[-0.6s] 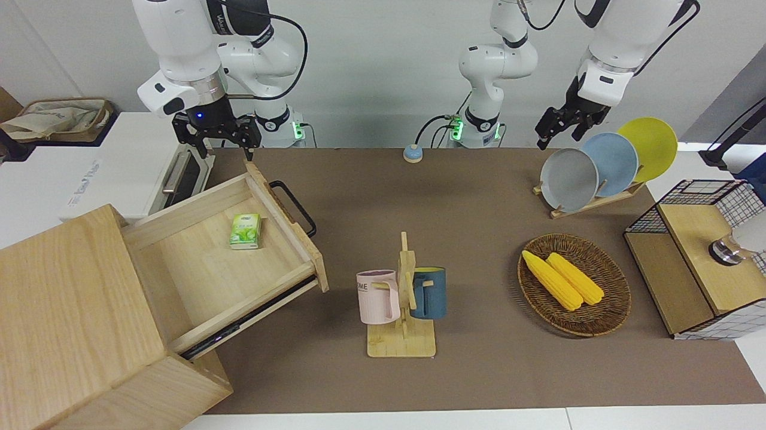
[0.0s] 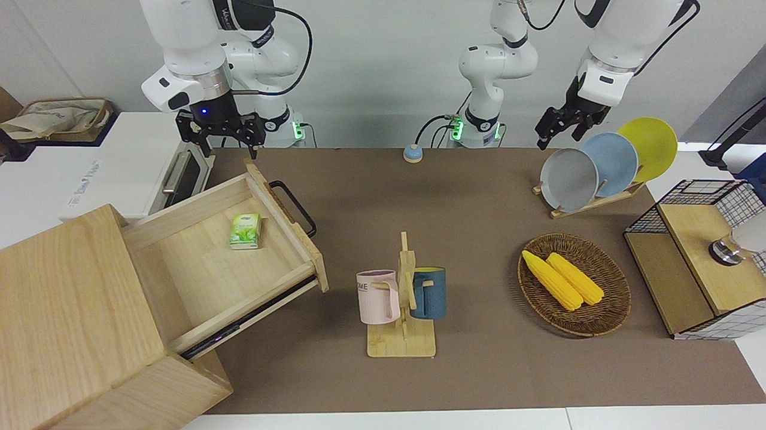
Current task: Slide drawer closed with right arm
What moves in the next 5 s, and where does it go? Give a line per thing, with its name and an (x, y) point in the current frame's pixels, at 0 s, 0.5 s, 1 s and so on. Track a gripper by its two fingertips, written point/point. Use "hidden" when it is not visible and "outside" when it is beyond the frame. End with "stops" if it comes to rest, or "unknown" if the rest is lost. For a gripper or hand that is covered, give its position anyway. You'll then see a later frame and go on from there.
robot's right gripper: (210, 155)/(253, 157) (208, 156)/(251, 158) (210, 158)/(254, 159) (209, 157)/(253, 158) (212, 157)/(256, 158) (219, 155)/(263, 156) (229, 154)/(259, 156) (252, 150)/(252, 151) (272, 143)/(272, 143) (304, 153)/(304, 153) (320, 177)/(320, 178)

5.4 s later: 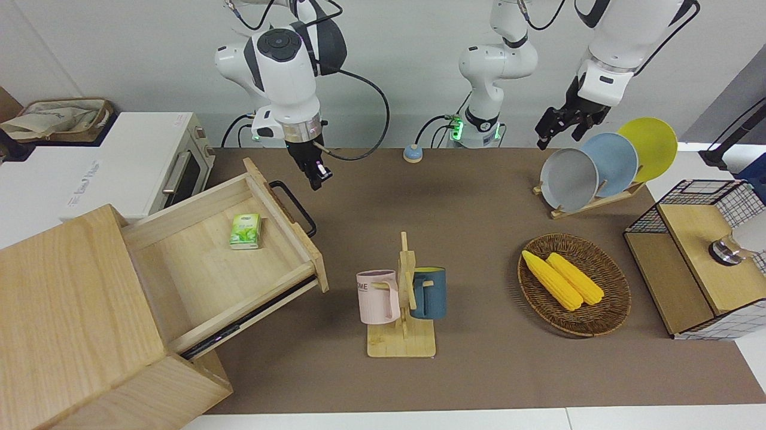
wooden drawer with black handle: (221, 257) (221, 257) (221, 257) (221, 257) (209, 264) (190, 274) (134, 303) (101, 322) (89, 328) stops
small green box: (245, 231) (245, 231) (245, 231) (245, 231) (232, 238) (213, 247) (158, 275) hidden hidden hidden hidden
robot's right gripper: (319, 192)/(319, 192) (325, 209)/(325, 209) (314, 218)/(314, 218) (308, 220)/(308, 220) (297, 220)/(297, 220) (269, 230)/(269, 230) (228, 242)/(228, 243) (188, 253)/(188, 254) (176, 258)/(176, 259) (178, 259)/(180, 260) (199, 231)/(221, 240)

